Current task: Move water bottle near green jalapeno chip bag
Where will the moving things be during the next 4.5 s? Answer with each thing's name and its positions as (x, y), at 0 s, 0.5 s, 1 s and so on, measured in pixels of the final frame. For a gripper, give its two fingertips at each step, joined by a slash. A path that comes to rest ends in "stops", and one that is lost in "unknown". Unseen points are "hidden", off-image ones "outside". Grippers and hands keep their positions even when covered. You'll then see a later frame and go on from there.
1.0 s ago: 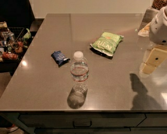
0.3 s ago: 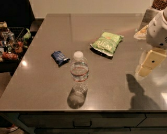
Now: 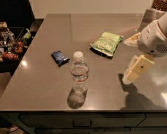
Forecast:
clear plastic water bottle: (80, 72) (80, 72) (80, 72) (79, 72) (79, 69) (84, 62) (96, 51) (105, 43) (106, 44) (105, 45)
robot gripper: (125, 82)/(124, 42) (109, 83)/(111, 45) (91, 87)/(95, 48) (80, 86)/(84, 52) (71, 76)/(77, 59) (76, 67)/(82, 54) (88, 53)/(94, 42) (97, 43)/(103, 33) (99, 43)/(104, 35) (99, 44)/(104, 35)

